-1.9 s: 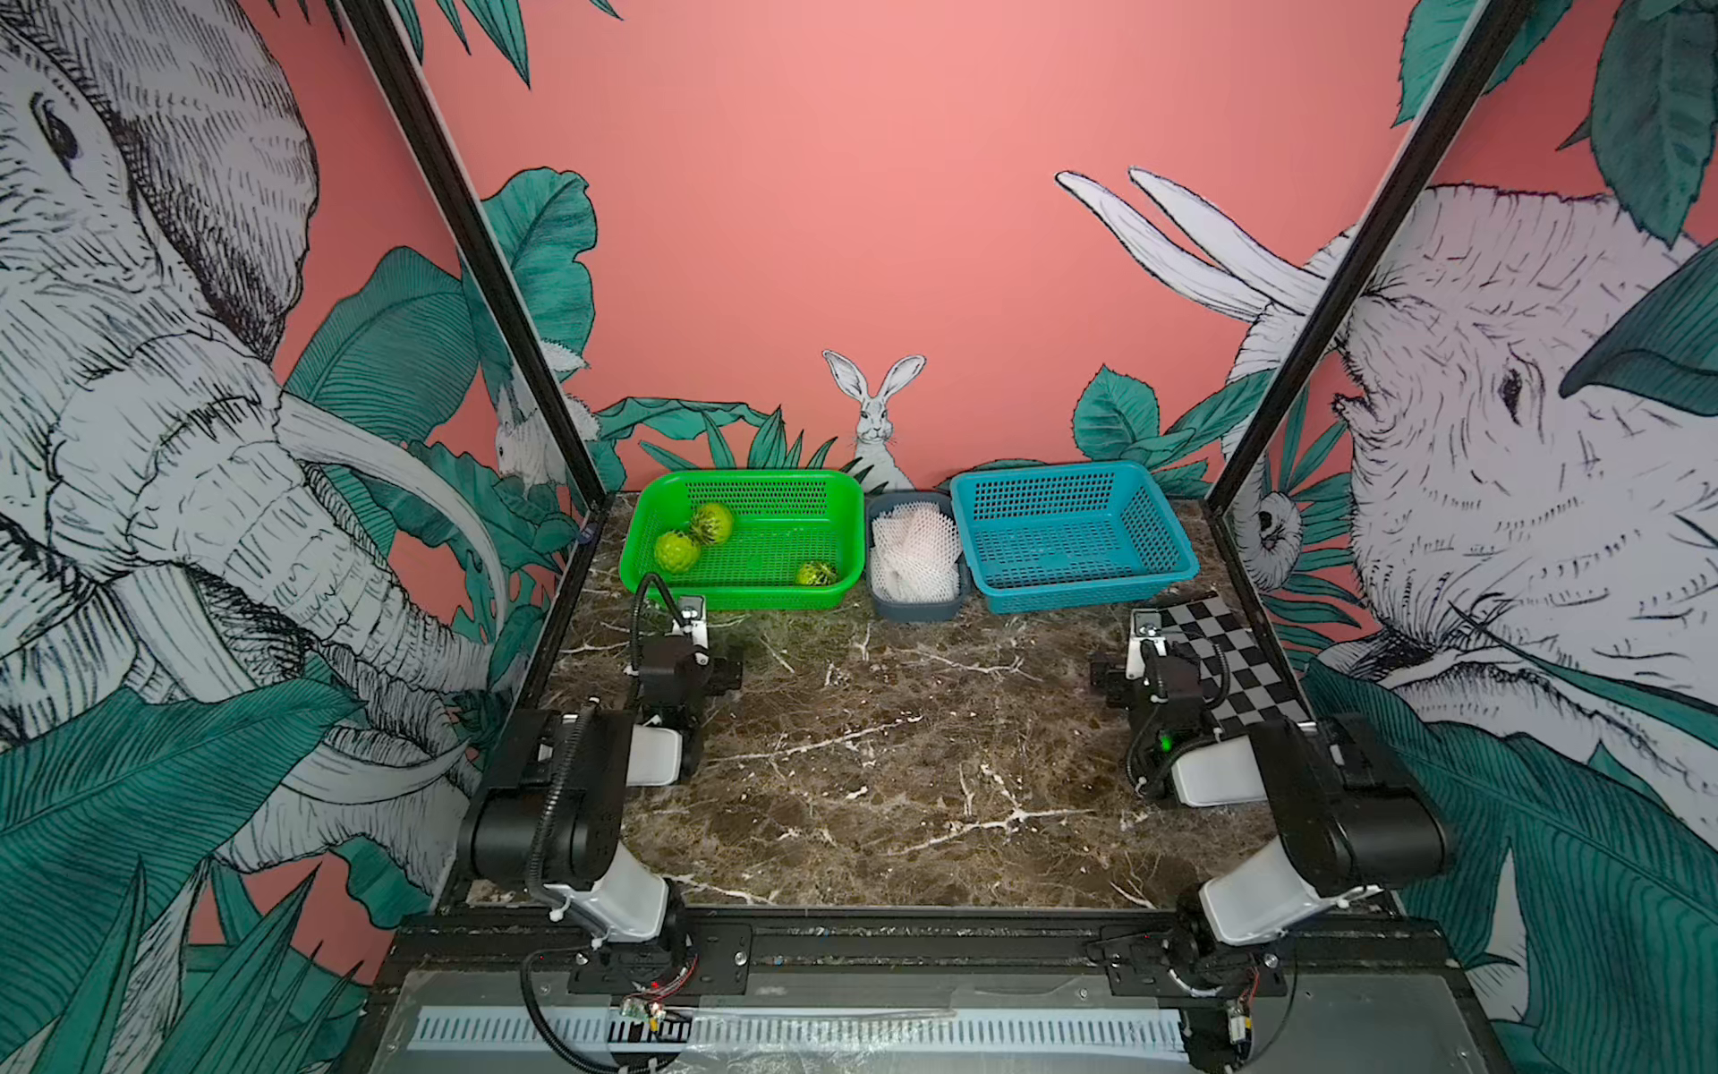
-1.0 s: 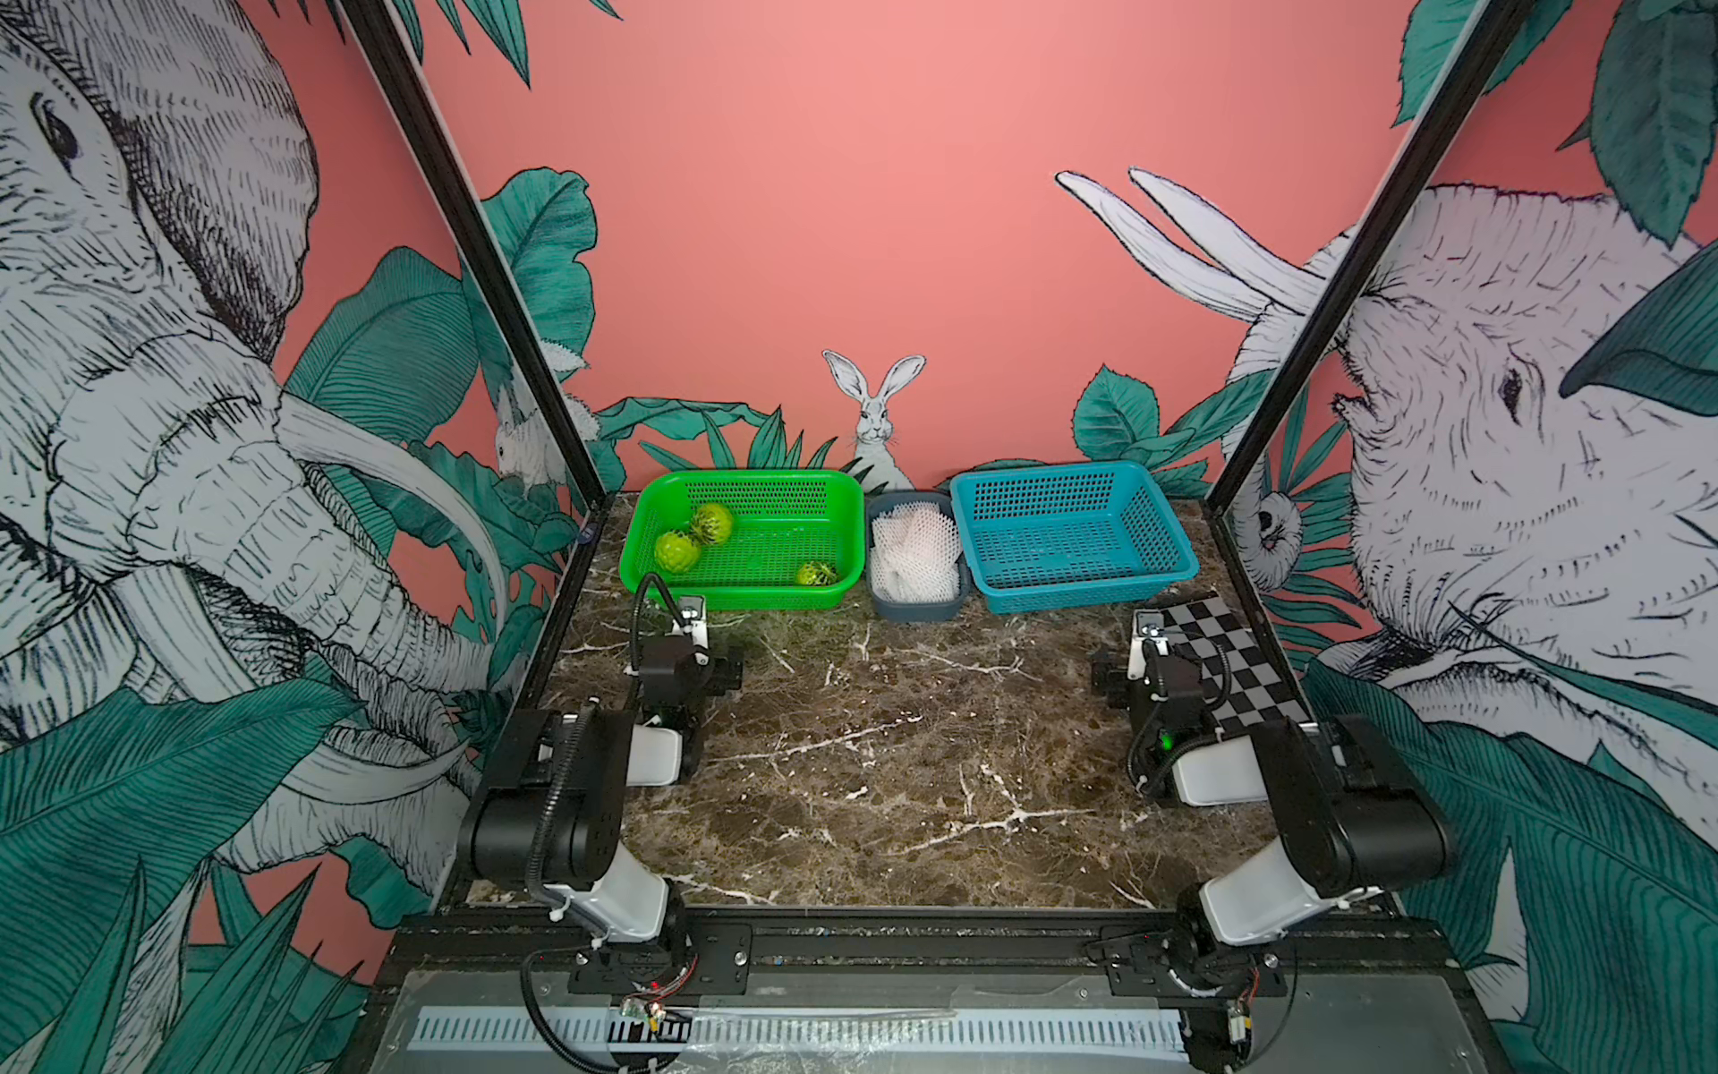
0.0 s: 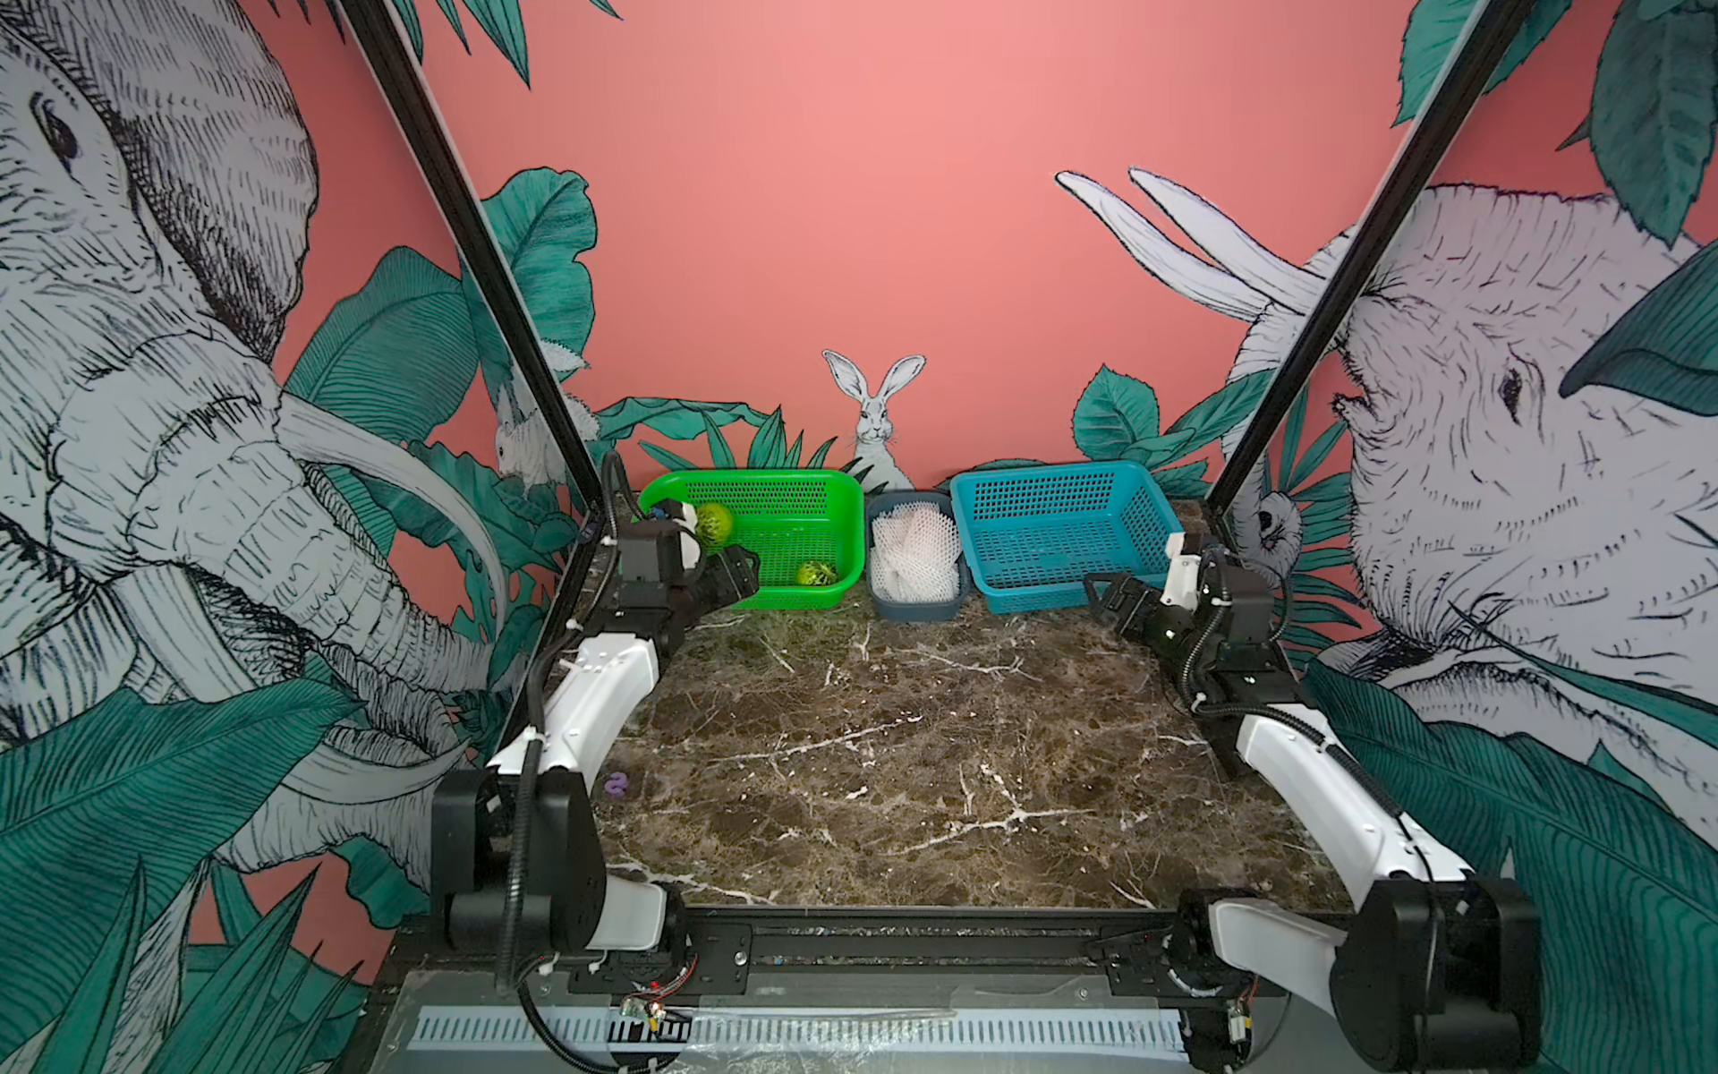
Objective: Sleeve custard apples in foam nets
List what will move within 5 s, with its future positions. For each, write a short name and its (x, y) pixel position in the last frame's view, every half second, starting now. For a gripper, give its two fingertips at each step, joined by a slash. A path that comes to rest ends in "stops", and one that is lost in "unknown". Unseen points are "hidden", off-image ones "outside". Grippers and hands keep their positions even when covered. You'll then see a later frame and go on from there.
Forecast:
green custard apple: (813, 575) (813, 575) (813, 575) (810, 576) (808, 558) (832, 592) (890, 668) (926, 709) stops
left gripper: (754, 556)/(744, 548) (812, 554)/(801, 533) (825, 569)/(818, 544) (821, 583)/(819, 559) (819, 564)/(817, 542) (846, 597)/(848, 576) (906, 675)/(910, 654) (941, 717)/(947, 696) stops
right gripper: (1084, 580)/(1101, 601) (1048, 612)/(1060, 637) (1037, 626)/(1048, 653) stops

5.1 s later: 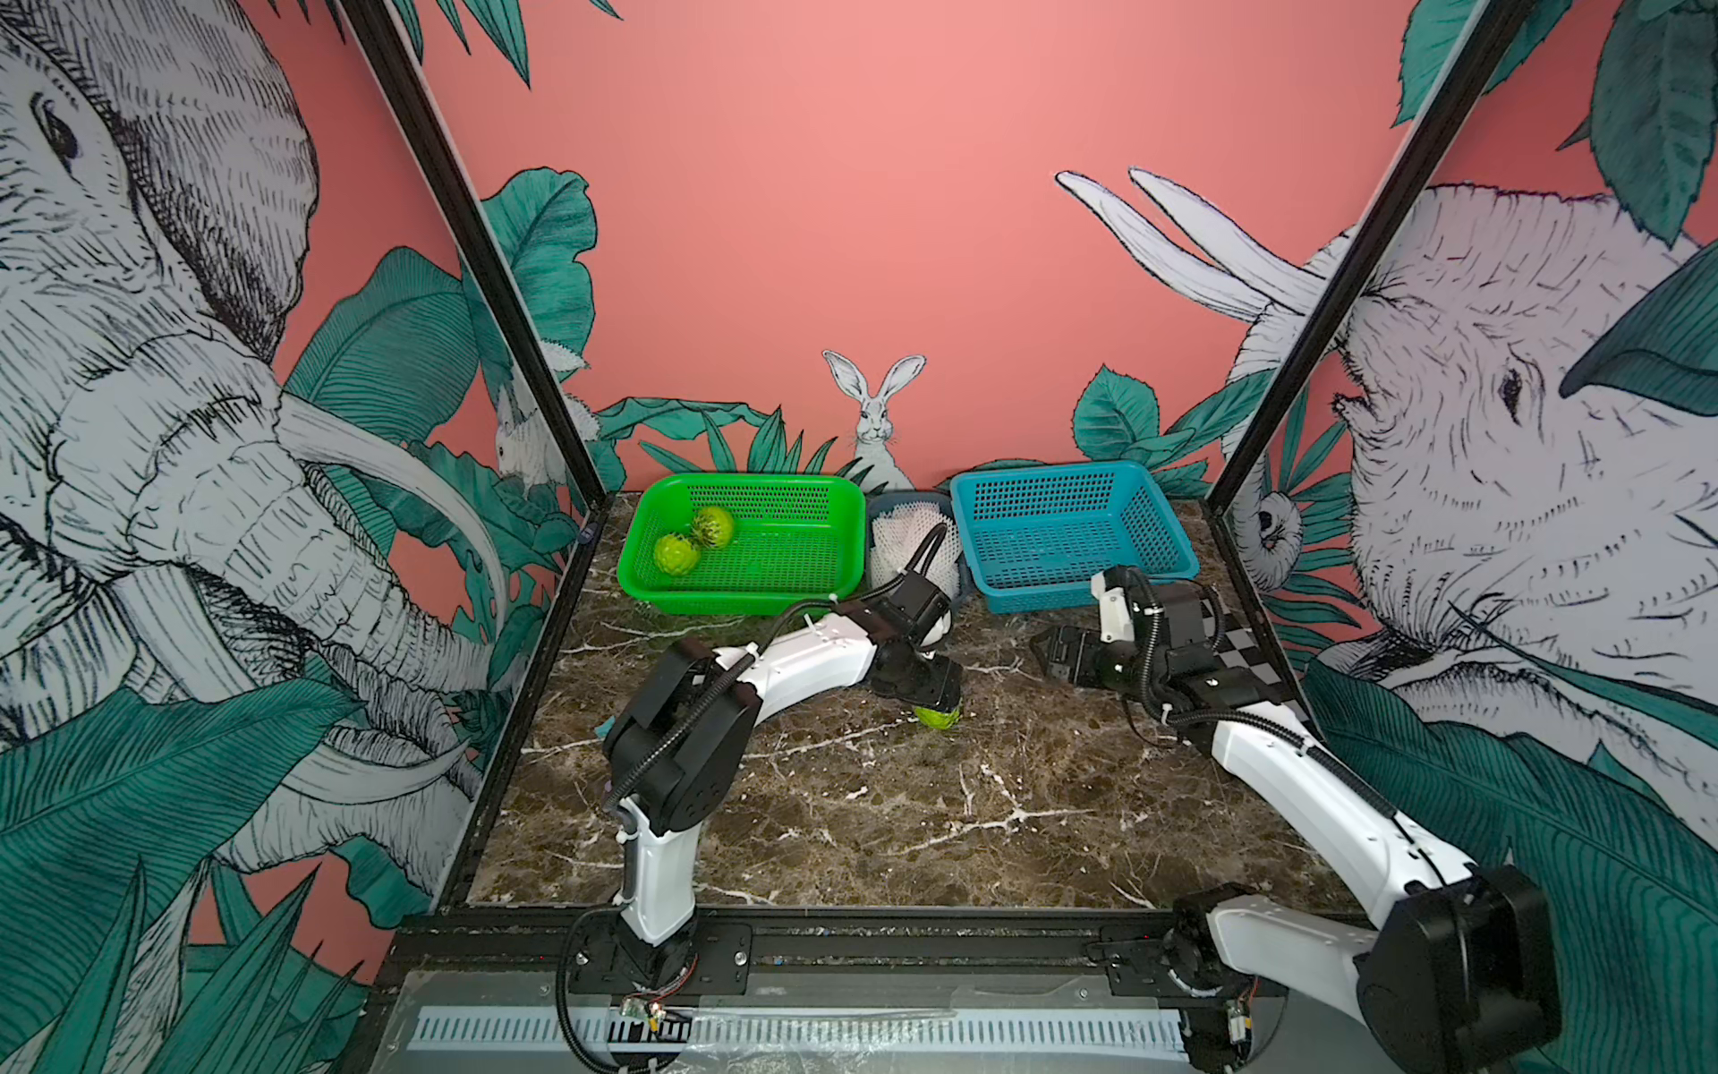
green custard apple: (937, 706) (929, 695) (918, 698) (912, 698) (905, 698) stops
left gripper: (945, 712)/(958, 690) (940, 701)/(953, 682) (934, 709)/(948, 690) (940, 719)/(913, 690) (943, 718)/(915, 686) (929, 703)/(905, 676) (913, 626)/(897, 611) (940, 570)/(934, 541) stops

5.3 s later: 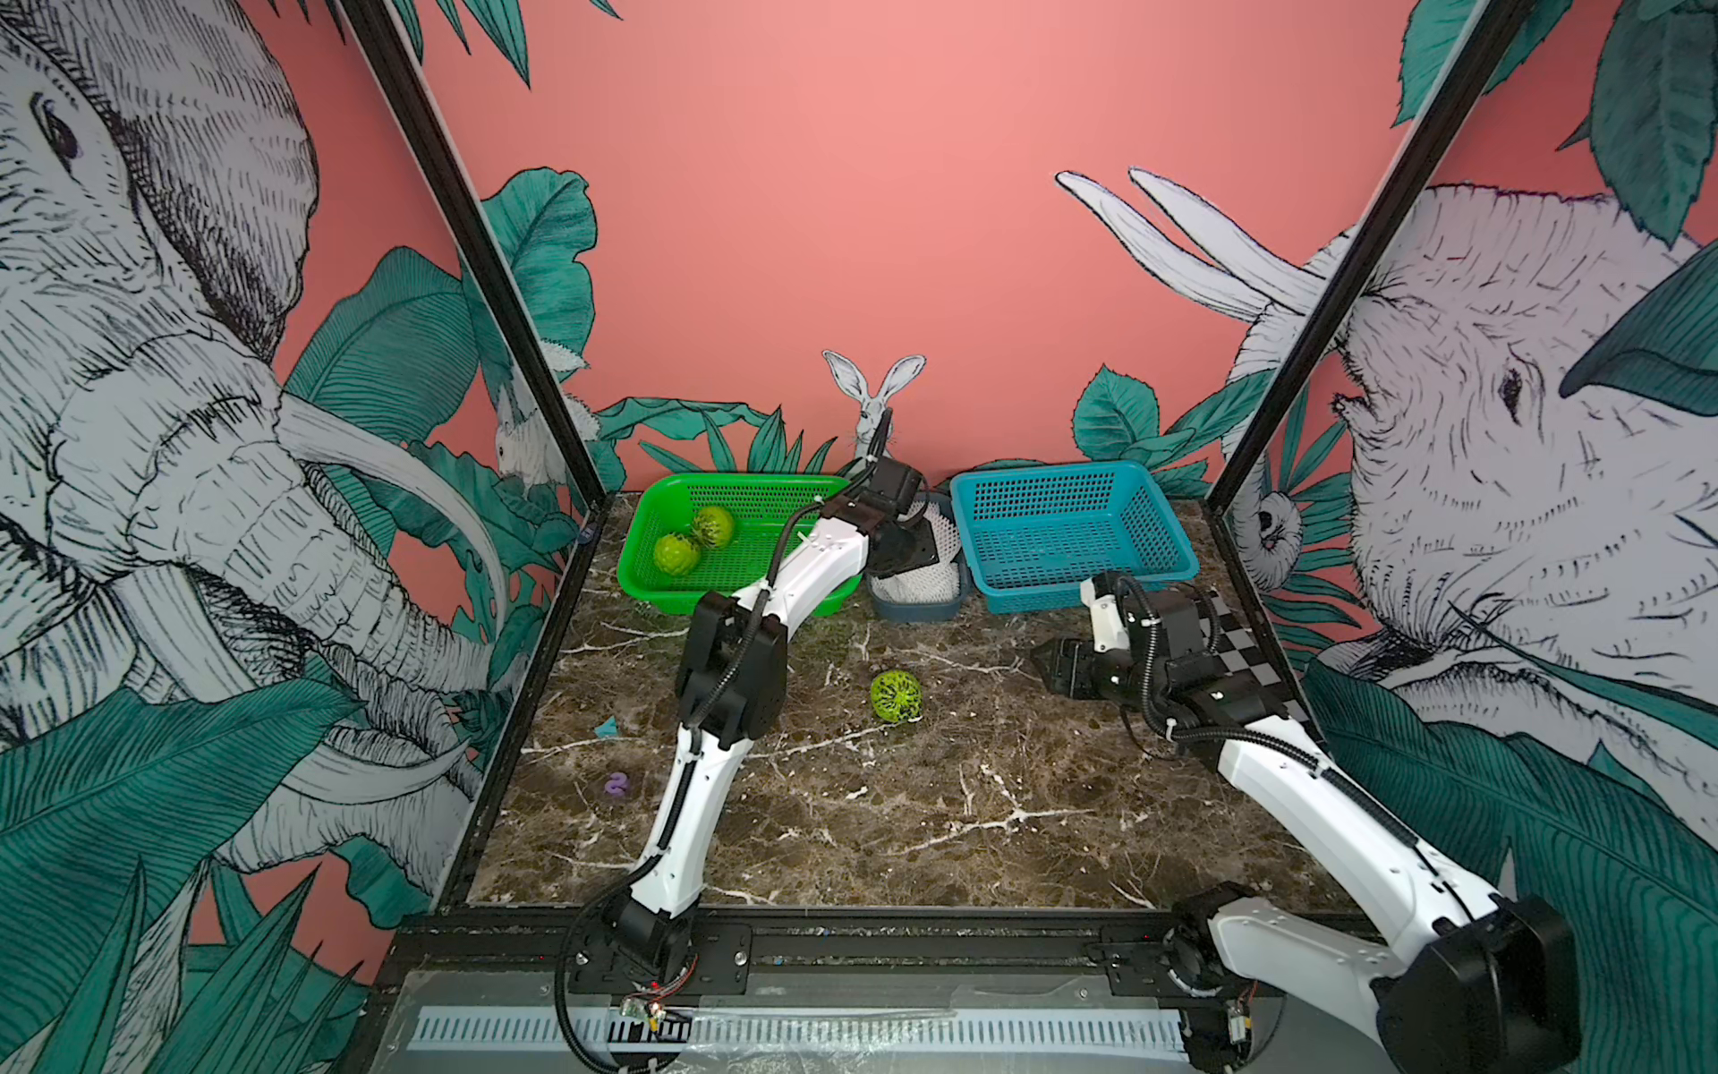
white foam net: (918, 548) (918, 548) (918, 541) (938, 553) (962, 570) (977, 582) (979, 587) (980, 592) (981, 587) (982, 579) (983, 571)
left gripper: (934, 564)/(929, 545) (935, 553)/(931, 545) (923, 547)/(921, 539) (931, 561)/(928, 558) (943, 581)/(940, 583) (952, 593)/(950, 598) (957, 592)/(955, 597) stops
right gripper: (1028, 650)/(1039, 677) (1028, 650)/(1039, 677) (1028, 650)/(1039, 677) (1028, 618)/(1037, 640) (1028, 577)/(1035, 594) (1024, 556)/(1029, 570) (1012, 565)/(1016, 580) (1001, 573)/(1004, 589) (1000, 572)/(1003, 586) stops

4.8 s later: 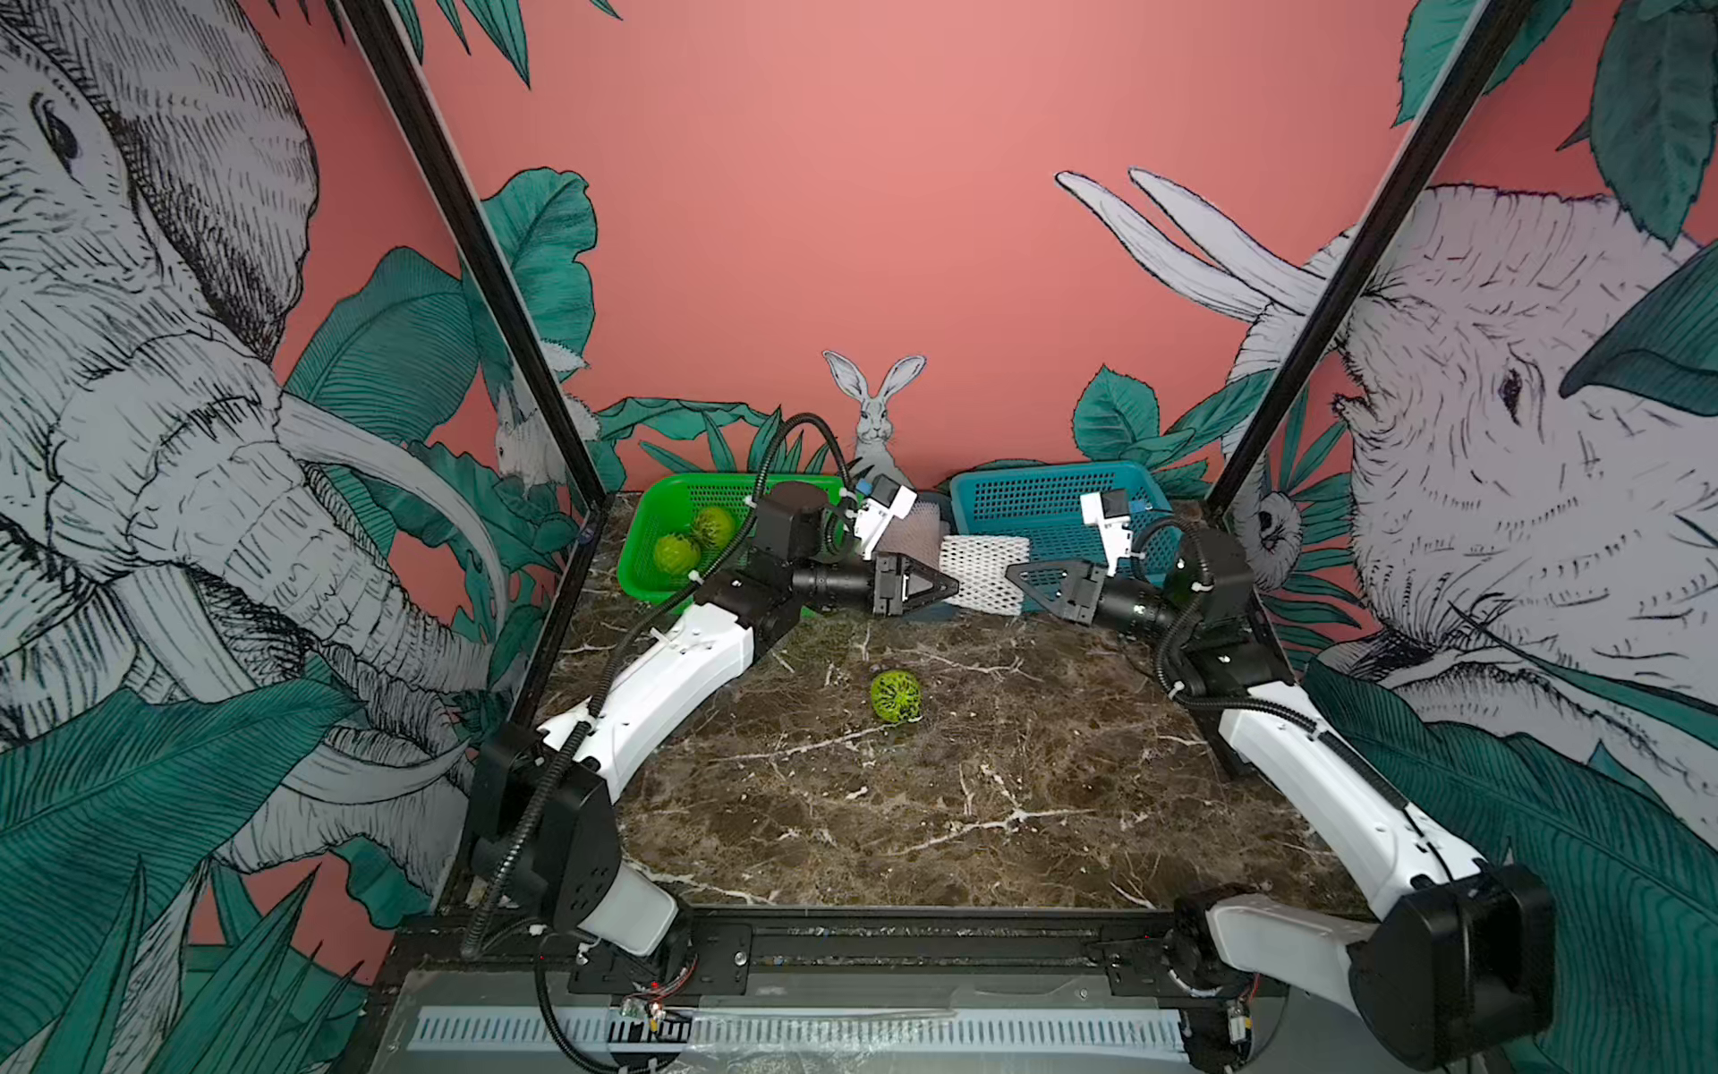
white foam net: (983, 575) (983, 567) (976, 573) (969, 580) (965, 555) (983, 505) (977, 503) (973, 503) (978, 509) (980, 524) (984, 526)
left gripper: (958, 583)/(956, 588) (961, 575)/(958, 580) (958, 571)/(956, 576) (956, 567)/(953, 572) (953, 542)/(951, 547) (966, 499)/(966, 505) (960, 499)/(960, 506) (958, 499)/(958, 507) (969, 503)/(969, 511) (970, 516)/(970, 524) (970, 519)/(970, 527)
right gripper: (1004, 567)/(1007, 577) (1001, 561)/(1004, 572) (996, 569)/(999, 580) (991, 577)/(993, 588) (1012, 547)/(1014, 562) (993, 518)/(991, 545) (980, 515)/(980, 532) (975, 511)/(977, 520) (1000, 503)/(1000, 516) stops

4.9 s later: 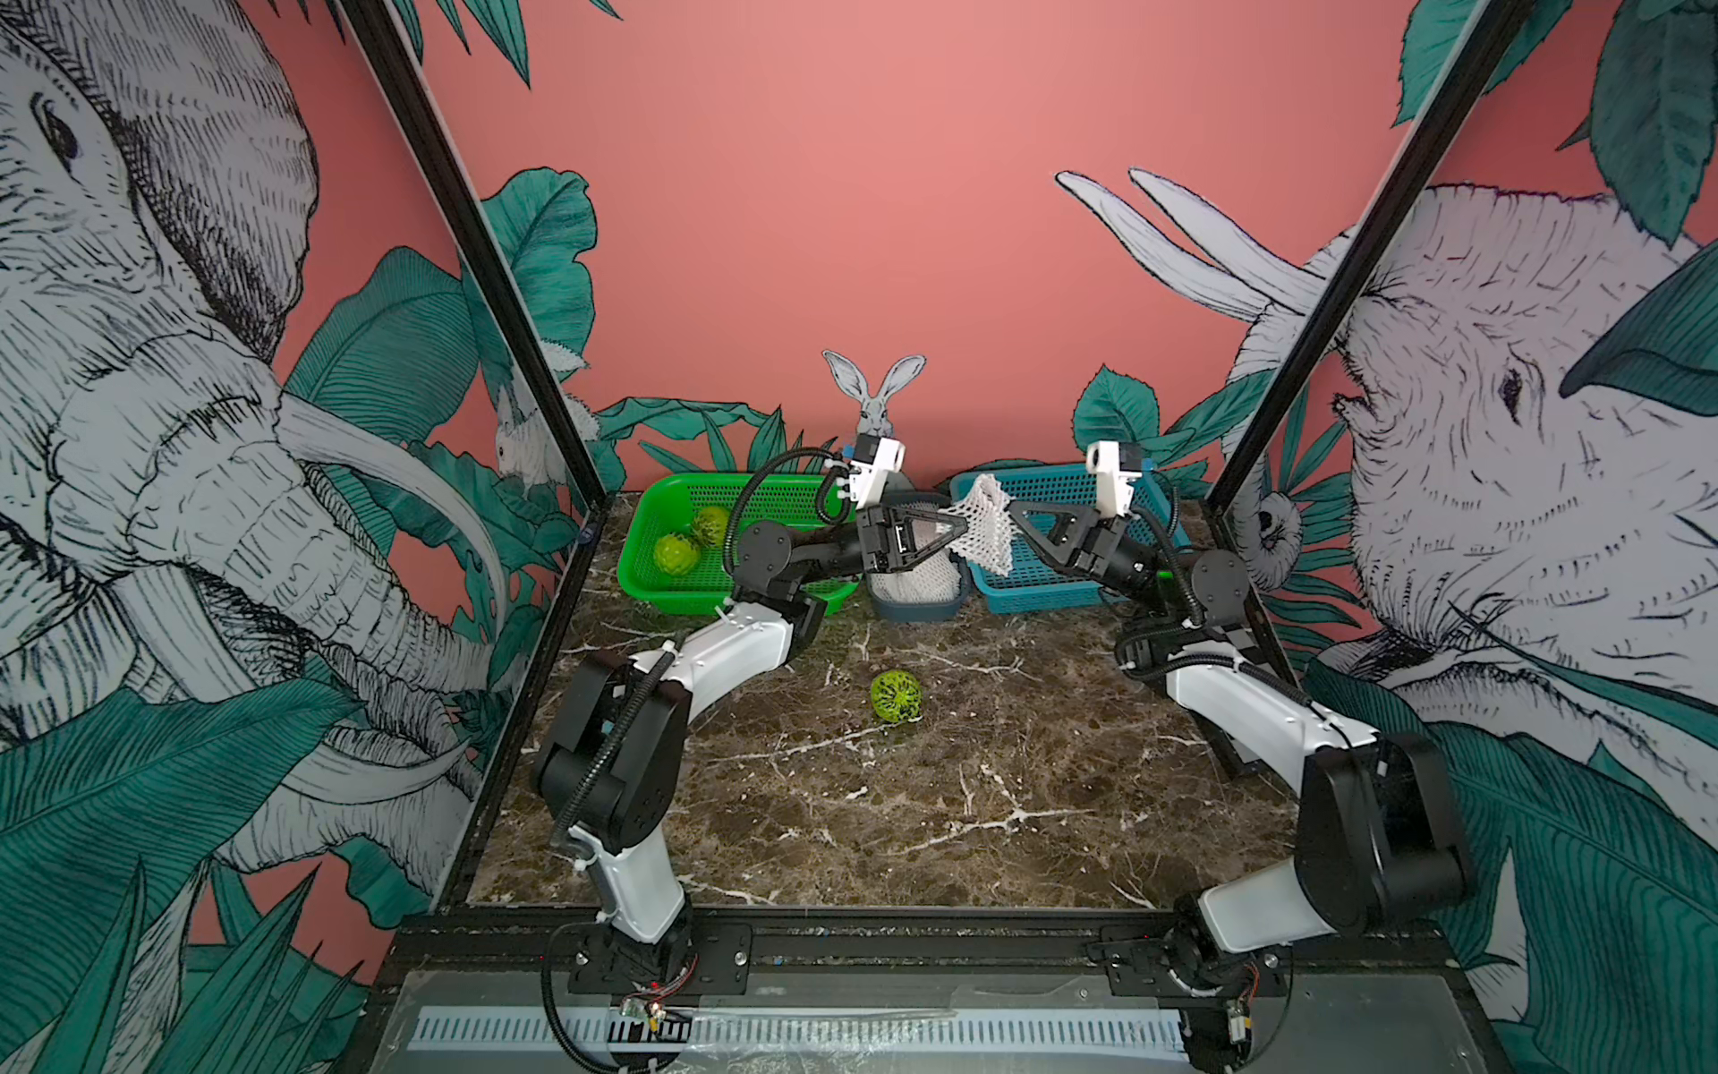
right gripper: (1007, 505)/(1009, 516) (1015, 510)/(1012, 540) (1024, 510)/(1014, 550) (1014, 512)/(1000, 550) (991, 518)/(991, 529) (1001, 510)/(1001, 521) (1007, 526)/(1001, 548) stops

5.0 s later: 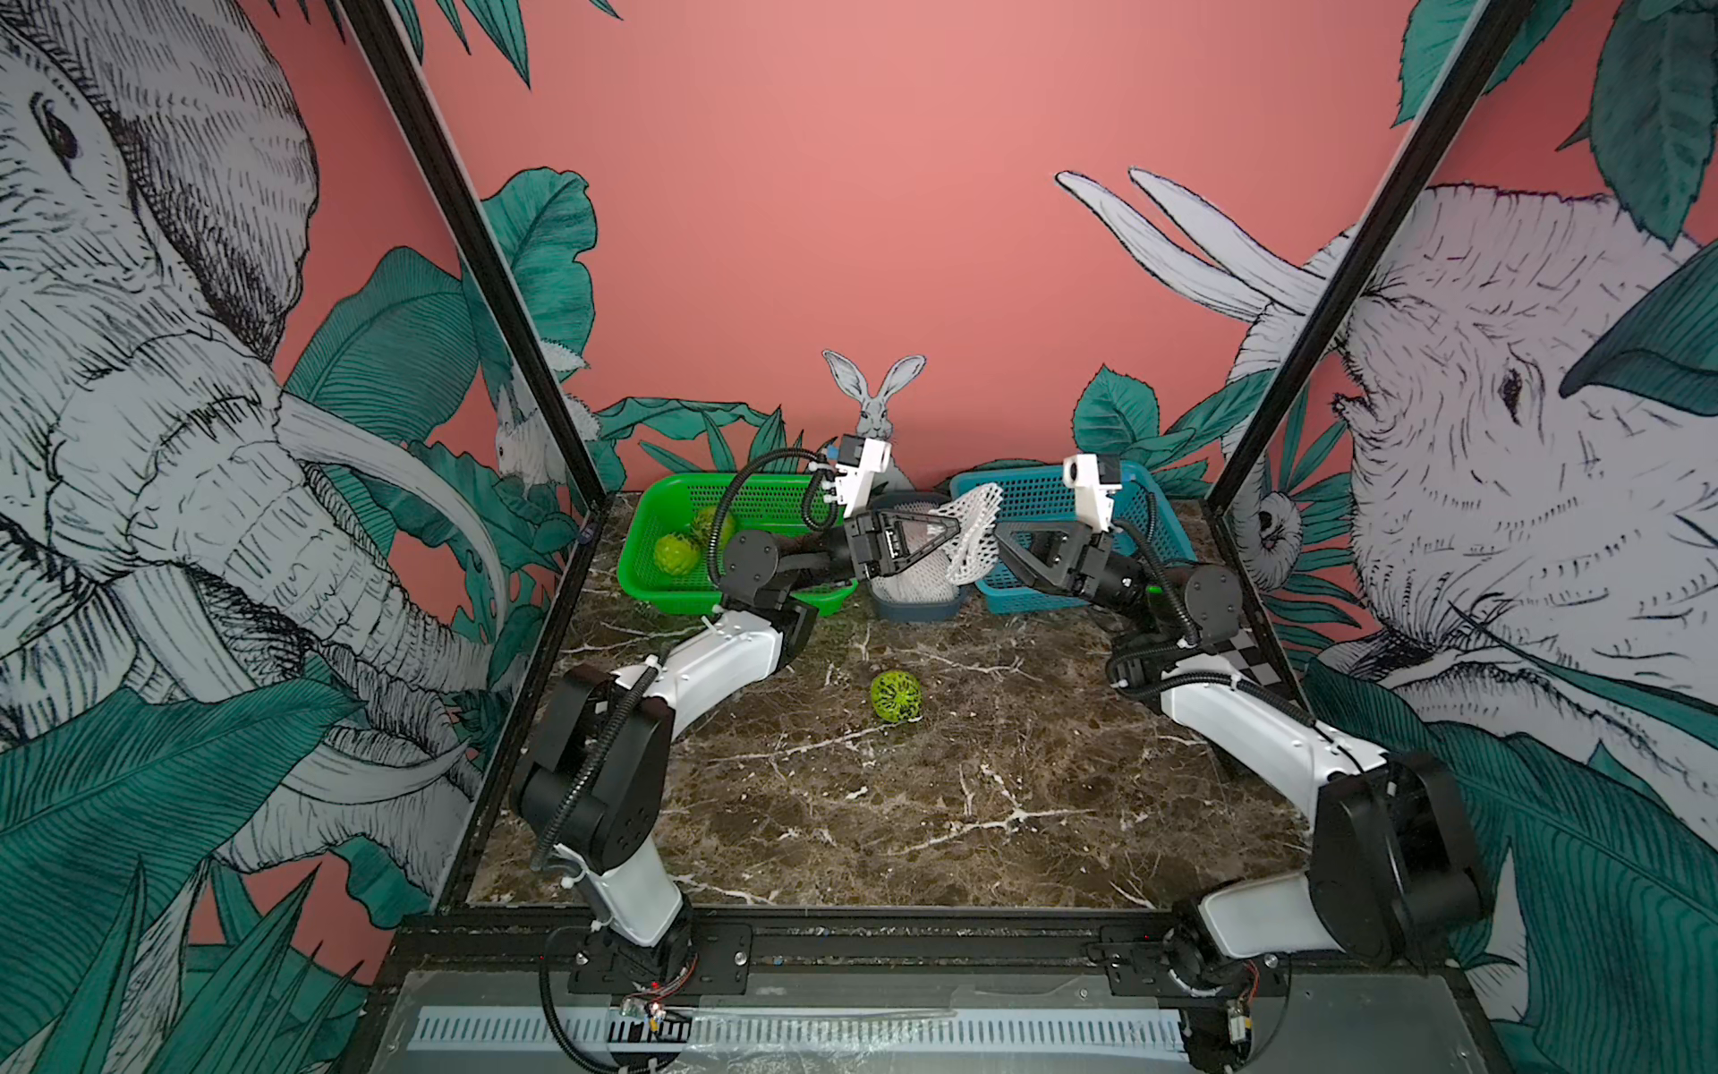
white foam net: (969, 532) (972, 521) (967, 532) (961, 544) (950, 564) (928, 597) (909, 625) (906, 636) (902, 647) (898, 658) (899, 667)
left gripper: (958, 521)/(958, 529) (961, 513)/(961, 521) (955, 528)/(955, 536) (949, 544)/(949, 552) (935, 567)/(934, 574) (909, 601)/(907, 607) (887, 630)/(885, 636) (881, 641)/(878, 648) (875, 652)/(872, 661) (877, 664)/(875, 672) (878, 670)/(875, 678)
right gripper: (993, 526)/(993, 537) (985, 532)/(983, 545) (989, 533)/(988, 547) (993, 534)/(993, 549) (986, 548)/(987, 563) (962, 582)/(963, 595) (941, 613)/(944, 623) (936, 629)/(939, 639) (931, 644)/(934, 655) (927, 653)/(930, 664) (926, 662)/(929, 672)

